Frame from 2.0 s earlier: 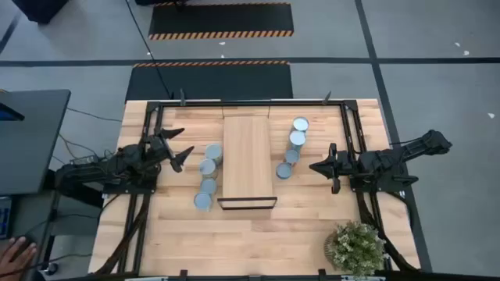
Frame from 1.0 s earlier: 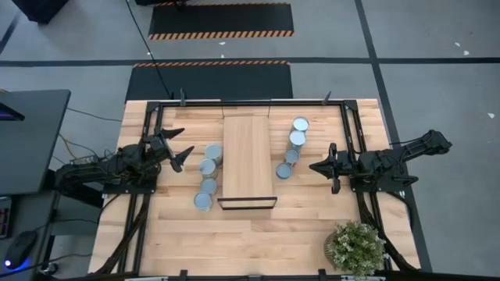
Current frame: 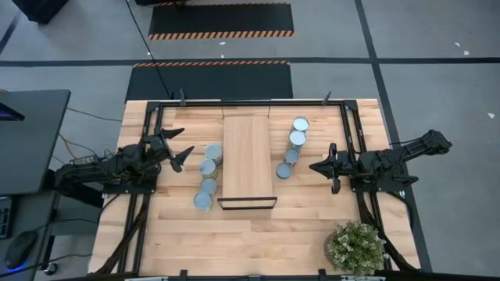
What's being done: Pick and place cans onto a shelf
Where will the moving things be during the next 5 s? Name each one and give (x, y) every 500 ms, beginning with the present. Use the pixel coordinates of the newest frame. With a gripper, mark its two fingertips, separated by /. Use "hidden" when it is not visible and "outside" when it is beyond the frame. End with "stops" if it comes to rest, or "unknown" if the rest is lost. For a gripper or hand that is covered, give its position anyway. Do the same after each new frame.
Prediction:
robot's left gripper: (184, 129)/(194, 146) (184, 129)/(194, 146) (184, 129)/(194, 146) (181, 125)/(190, 141) (175, 121)/(183, 136) (169, 116)/(179, 128) (169, 116)/(181, 128) (169, 116)/(182, 131) (176, 121)/(185, 138) stops
robot's right gripper: (309, 166)/(309, 166) (309, 166)/(309, 166) (309, 166)/(309, 166) (311, 158)/(311, 158) (316, 137)/(316, 137) (317, 130)/(317, 130) (317, 124)/(317, 124) (303, 117)/(303, 117) (289, 137)/(294, 129) (288, 147)/(293, 131) (290, 153)/(287, 135)

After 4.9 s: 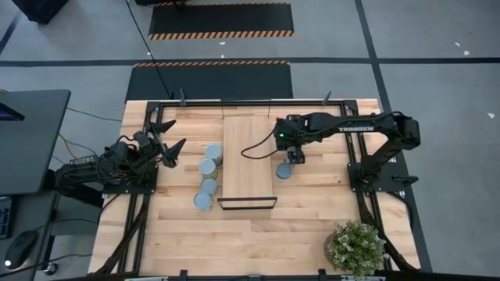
yellow-labelled can: hidden hidden hidden (296, 142) (295, 143) hidden (266, 142) hidden hidden hidden hidden
robot's right gripper: (289, 152)/(287, 134) (294, 152)/(287, 135) (301, 150)/(292, 135) (305, 149)/(295, 135) (304, 147)/(295, 135) (296, 145)/(287, 133) (277, 135)/(269, 121) (267, 147)/(257, 135) (267, 148)/(256, 135) (263, 149)/(252, 134) (258, 149)/(248, 134)

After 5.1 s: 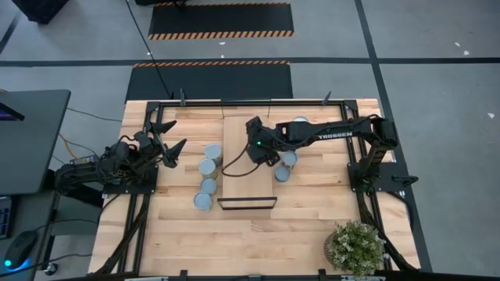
robot's right gripper: (256, 150)/(248, 134) (247, 141)/(254, 124) (249, 140)/(259, 124) (253, 143)/(263, 128) (255, 144)/(260, 130) (259, 147)/(257, 131) (260, 146)/(257, 128) (263, 145)/(259, 127) (267, 139)/(264, 120) (261, 141)/(259, 123) (257, 134)/(256, 115)

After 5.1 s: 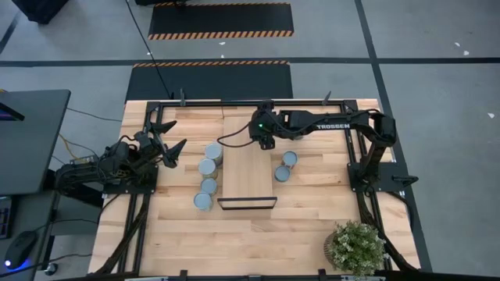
purple-labelled can: (299, 128) (299, 128) (299, 128) (299, 128) (299, 128) (299, 128) (299, 128) (297, 125) (282, 119) (259, 119) (247, 125)
robot's right gripper: (258, 131)/(257, 113) (257, 130)/(257, 111) (273, 127)/(278, 108) (286, 120)/(296, 106) (289, 121)/(302, 110) (292, 129)/(304, 118) (295, 133)/(306, 122) (294, 132)/(303, 121) (282, 122)/(291, 108) (258, 120)/(264, 105) (235, 129)/(237, 114)

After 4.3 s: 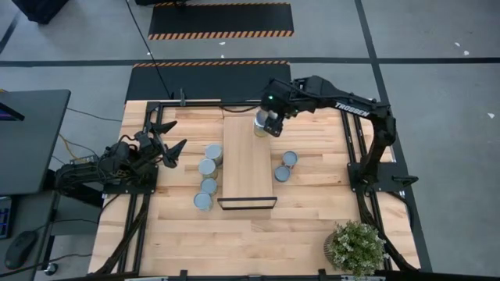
purple-labelled can: (264, 117) (252, 123) (240, 128) (234, 132) (237, 131) (238, 130) (238, 128) stops
robot's right gripper: (268, 121)/(275, 106) (241, 122)/(246, 106) (236, 134)/(236, 119) (237, 139)/(237, 124) (237, 138)/(238, 122) (242, 132)/(240, 114) (242, 129)/(240, 111) (255, 134)/(257, 116) (266, 136)/(270, 118) (279, 137)/(285, 121) (274, 140)/(280, 125)

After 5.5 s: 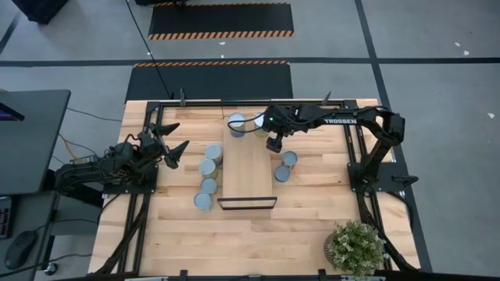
robot's right gripper: (268, 141)/(274, 126) (268, 141)/(274, 126) (266, 142)/(272, 127) (265, 142)/(270, 127) (260, 140)/(266, 125) (262, 140)/(268, 125) (263, 146)/(267, 130) (250, 155)/(252, 137) (243, 155)/(244, 137) (241, 155)/(242, 137) (227, 158)/(226, 138)

